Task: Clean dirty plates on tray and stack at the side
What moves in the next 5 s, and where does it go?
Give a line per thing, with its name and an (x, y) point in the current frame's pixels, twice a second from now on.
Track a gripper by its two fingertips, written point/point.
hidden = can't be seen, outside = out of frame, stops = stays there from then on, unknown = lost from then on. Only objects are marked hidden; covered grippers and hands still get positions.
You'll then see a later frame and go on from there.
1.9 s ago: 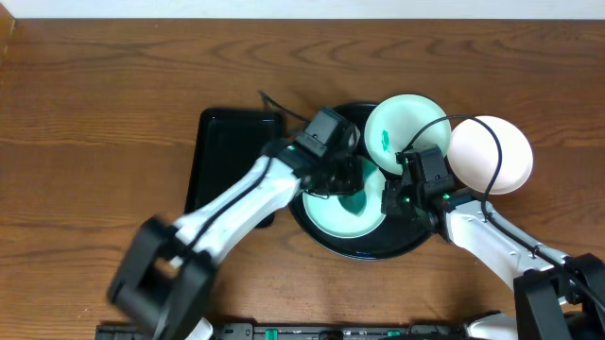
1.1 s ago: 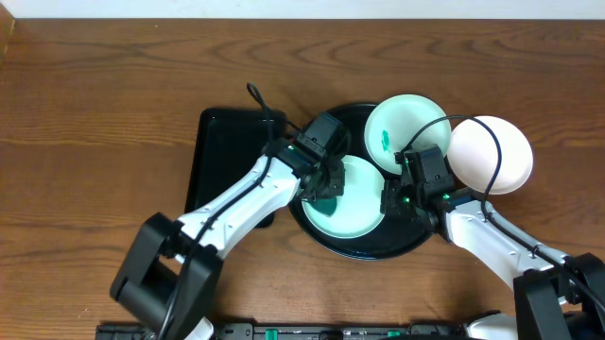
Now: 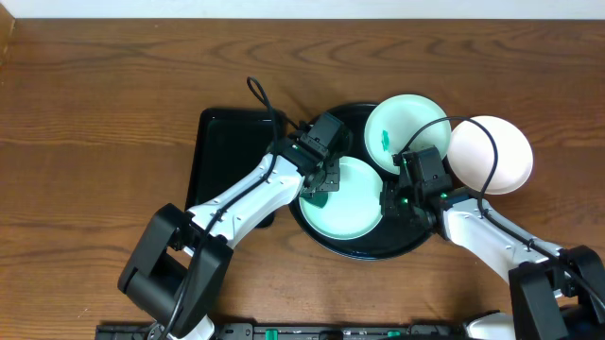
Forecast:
green sponge: (318, 185) (318, 184) (319, 184) (320, 188) (322, 189) (328, 191) (332, 193) (323, 198) (327, 200) (337, 195) (333, 191)
robot's left gripper: (319, 178)/(321, 178) (319, 177)/(321, 177) (319, 178)/(321, 178) (319, 182)/(321, 182) (324, 184)/(326, 184) (334, 191)/(336, 191) (331, 191)/(334, 191) (324, 192)/(326, 192) (331, 200)/(333, 200) (347, 204)/(349, 205) (336, 183)/(338, 183)

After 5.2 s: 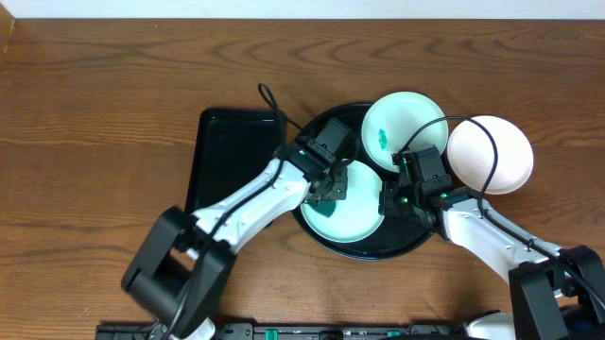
green sponge: (326, 194) (323, 197) (335, 201) (328, 171) (294, 173) (259, 176) (225, 178) (222, 178) (218, 177) stops
plain mint green plate: (342, 200) (342, 200) (344, 201) (342, 200) (342, 200) (342, 200) (342, 200) (342, 200) (342, 200) (341, 200) (339, 187)
robot's left gripper: (327, 188)/(329, 188) (325, 194)/(328, 194) (341, 200)/(343, 200) (329, 169)/(331, 169) (239, 170)/(242, 169) (223, 176)/(225, 175) (222, 170)/(224, 170) (220, 170)/(223, 170) (210, 165)/(213, 164) stops

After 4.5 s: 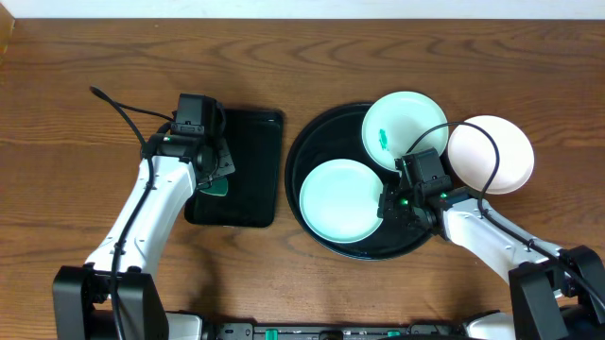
plain mint green plate: (341, 200) (339, 187) (334, 165) (319, 138) (291, 121) (263, 104) (240, 87) (230, 77) (234, 80) (241, 91) (257, 97)
robot's right gripper: (381, 205)/(381, 205) (383, 198)/(383, 198) (379, 165)/(379, 165) (364, 138)/(364, 138) (324, 105)/(324, 105) (303, 93)/(303, 93) (277, 70)/(277, 70) (257, 65)/(257, 65) (258, 65)/(258, 65) (266, 78)/(266, 78) (284, 83)/(284, 83)

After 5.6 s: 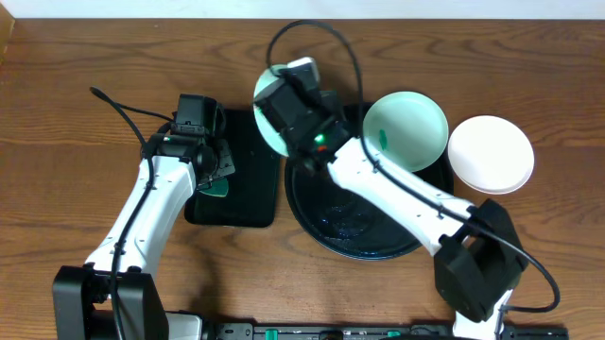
plain mint green plate: (289, 111) (379, 122) (470, 132) (522, 153) (498, 156) (492, 155) stops
robot's right gripper: (321, 98)/(321, 98) (377, 103)/(377, 103) (534, 125)/(534, 125) (565, 174)/(565, 174) (534, 182)/(534, 182) (514, 170)/(532, 189) (474, 181)/(493, 196) (397, 194)/(417, 196) (317, 194)/(333, 186) (300, 186)/(315, 177) (287, 194)/(305, 183)

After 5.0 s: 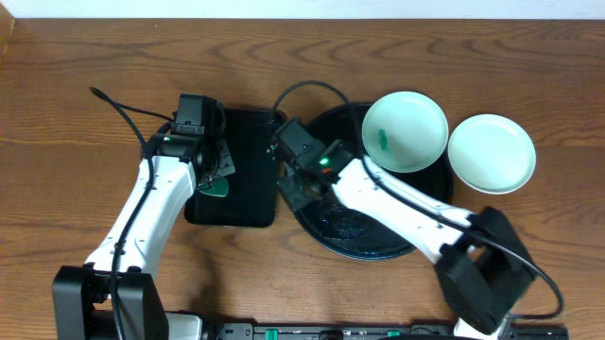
robot's right gripper: (287, 194)/(305, 183) (291, 213)/(296, 210) (288, 208)/(288, 208) (278, 218)/(289, 211) (279, 216)/(313, 196) (295, 210)/(304, 204) (295, 218)/(300, 214) (295, 213)/(295, 213) (281, 217)/(285, 214) (262, 184)/(300, 168) (274, 167)/(279, 166)

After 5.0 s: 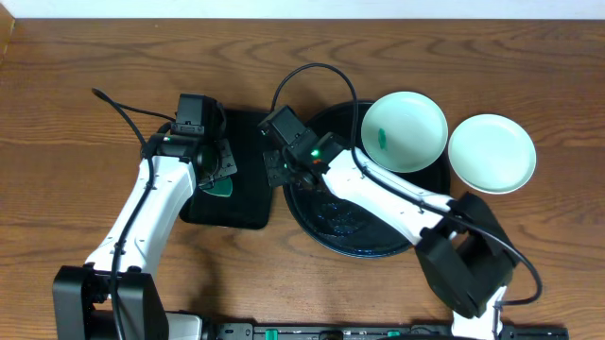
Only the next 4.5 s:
robot's right gripper: (274, 167)/(279, 166) (270, 159)/(279, 158) (274, 163)/(276, 162) (272, 166)/(276, 166) (276, 167)/(276, 167) (277, 165)/(277, 165) (282, 163)/(282, 163) (281, 165)/(288, 165) (293, 172)/(295, 172) (297, 202)/(298, 202)

